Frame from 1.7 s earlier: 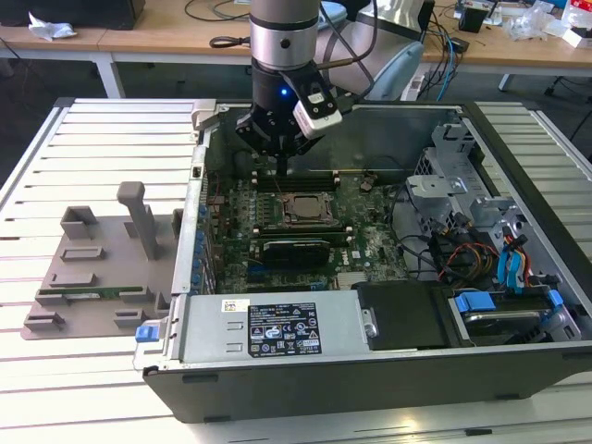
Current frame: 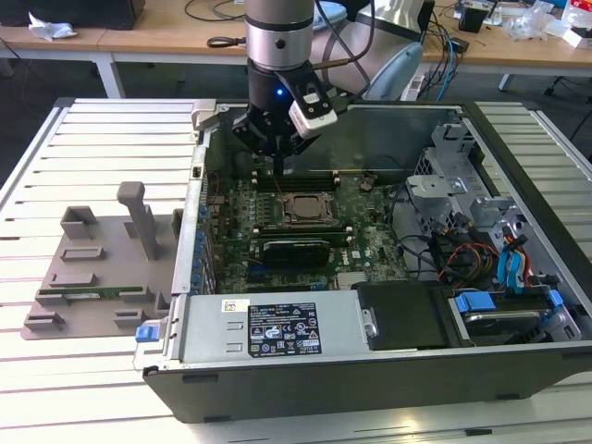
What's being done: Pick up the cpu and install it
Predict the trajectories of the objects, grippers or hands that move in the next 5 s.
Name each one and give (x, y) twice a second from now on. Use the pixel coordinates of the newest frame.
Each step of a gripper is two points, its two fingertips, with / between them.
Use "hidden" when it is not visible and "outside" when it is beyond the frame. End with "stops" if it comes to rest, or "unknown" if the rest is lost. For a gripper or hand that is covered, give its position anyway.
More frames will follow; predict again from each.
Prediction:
gripper: (279, 173)/(278, 173) (273, 173)/(272, 173) (266, 172)/(265, 172) (260, 168)/(260, 168) (262, 169)/(261, 169) (265, 169)/(265, 169) (267, 169)/(267, 169) (270, 169)/(269, 169) (272, 169)/(272, 169) (275, 170)/(274, 170) (278, 170)/(277, 170)

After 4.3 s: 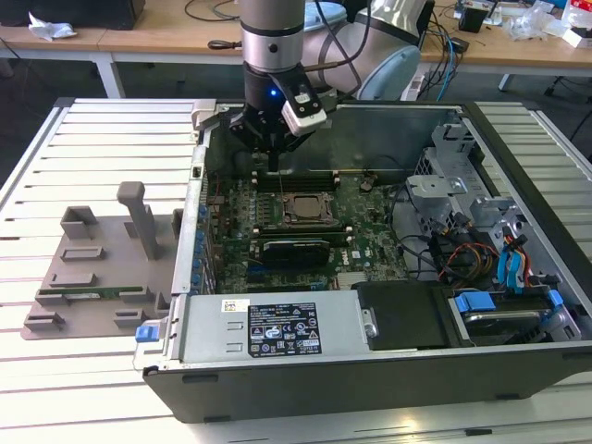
metal CPU socket lever: (281, 183) (286, 184) (290, 184) (295, 184) (300, 185) stops
gripper: (273, 169)/(273, 169) (277, 170)/(276, 170) (279, 170)/(279, 170) (281, 170)/(280, 170) (282, 171)/(281, 171) (281, 174)/(281, 174) (281, 176)/(281, 176) (281, 177)/(281, 177) (281, 181)/(281, 181) (284, 184)/(284, 184) (291, 186)/(290, 186)

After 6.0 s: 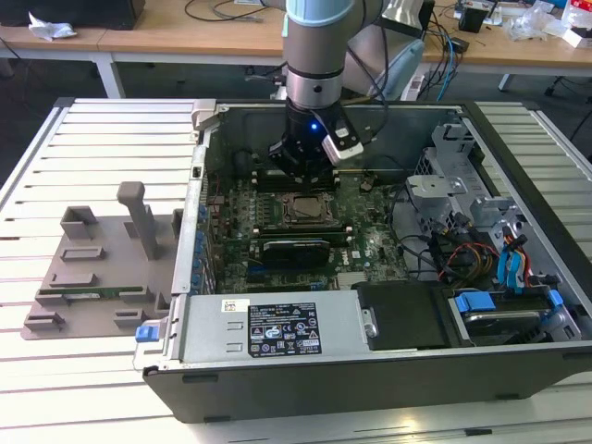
gripper: (304, 191)/(303, 191) (309, 193)/(309, 193) (311, 193)/(311, 193) (311, 192)/(310, 192) (312, 192)/(312, 192) stops

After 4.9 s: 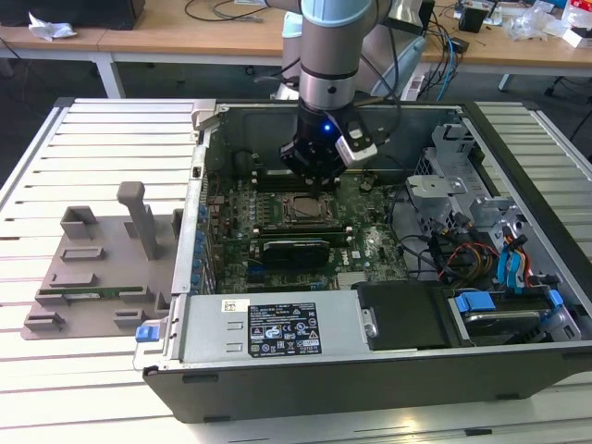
gripper: (316, 193)/(315, 193) (316, 192)/(315, 192) (316, 190)/(316, 190) (316, 188)/(316, 188) (317, 185)/(317, 185) (317, 190)/(316, 190) (317, 192)/(317, 192) (317, 190)/(317, 190) (319, 183)/(318, 183) stops

